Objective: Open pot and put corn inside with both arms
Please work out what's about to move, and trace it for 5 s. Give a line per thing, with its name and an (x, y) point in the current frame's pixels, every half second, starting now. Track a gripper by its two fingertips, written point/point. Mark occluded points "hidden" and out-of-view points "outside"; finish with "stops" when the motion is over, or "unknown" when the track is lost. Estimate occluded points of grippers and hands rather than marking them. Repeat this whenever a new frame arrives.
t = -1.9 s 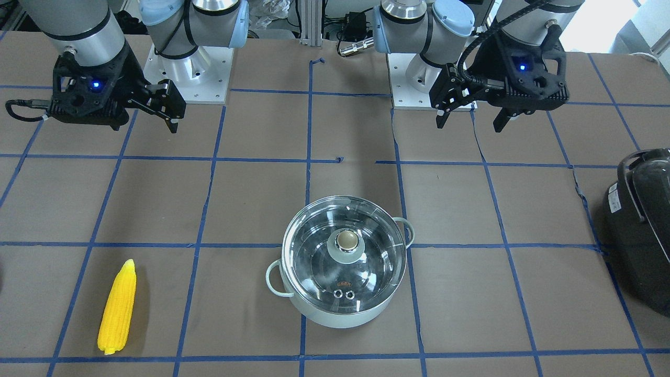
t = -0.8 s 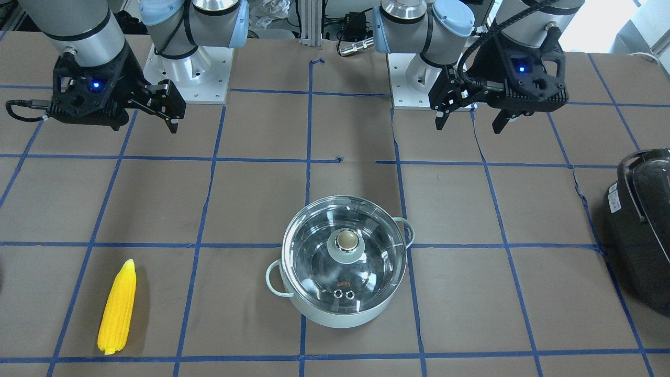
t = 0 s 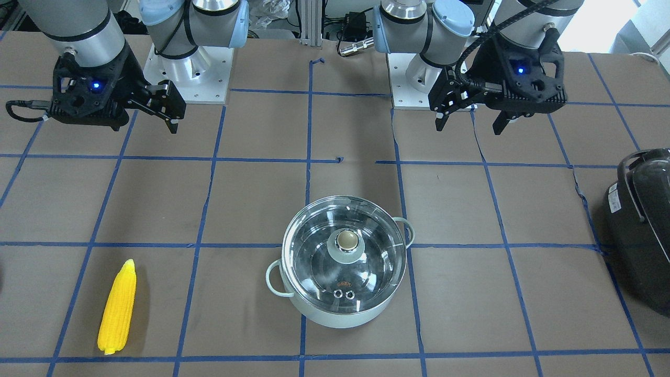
yellow corn cob: (117, 307) (117, 307) (117, 307) (117, 307) (117, 307) (117, 307) (117, 307) (117, 307) (119, 307) (150, 298) (196, 286)
glass pot lid: (344, 251) (344, 251) (344, 251) (344, 251) (344, 251) (345, 251) (345, 250) (345, 249) (383, 243) (436, 245) (490, 254)
robot's left gripper: (492, 132)/(440, 129) (461, 164)/(408, 162) (420, 229)/(369, 228) (372, 251)/(326, 254) (364, 250)/(319, 254) (360, 244)/(319, 247) (361, 244)/(329, 246) (359, 247)/(335, 248) (378, 238)/(353, 240) (505, 235)/(480, 238) (560, 246)/(538, 248)
robot's right gripper: (174, 130)/(121, 127) (174, 130)/(121, 127) (172, 132)/(119, 129) (159, 144)/(104, 140) (133, 206)/(82, 199) (134, 275)/(87, 269) (142, 299)/(97, 296) (147, 302)/(104, 299) (143, 305)/(103, 302) (129, 309)/(110, 307) (149, 299)/(126, 297)

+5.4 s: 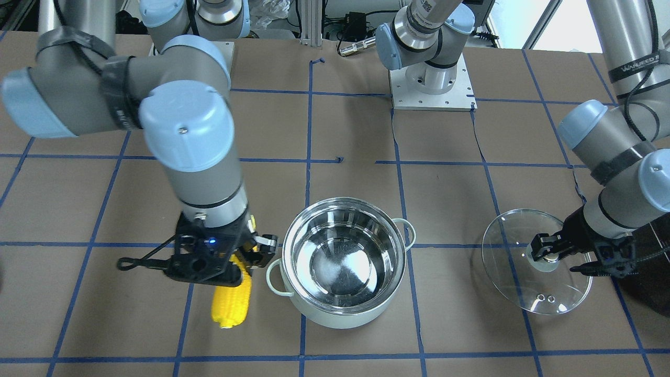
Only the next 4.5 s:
yellow corn cob: (236, 274) (283, 269) (331, 264) (342, 264) stops
glass pot lid: (537, 261) (530, 261) (523, 262) (520, 261) (517, 263) stops
robot's left gripper: (552, 257)/(532, 259) (540, 257)/(521, 259) (538, 258)/(519, 260) (536, 257)/(517, 259) (536, 256)/(514, 259) (547, 251)/(511, 254) (516, 202)/(469, 201) (494, 155)/(442, 152) (494, 145)/(439, 142) (490, 138)/(437, 137)
robot's right gripper: (260, 268)/(239, 265) (341, 247)/(324, 245) (350, 253)/(335, 252) (349, 257)/(333, 256) (363, 251)/(320, 247) (320, 237)/(269, 231) (214, 203)/(160, 193) (156, 154)/(101, 148) (162, 136)/(109, 131) (163, 131)/(110, 126)

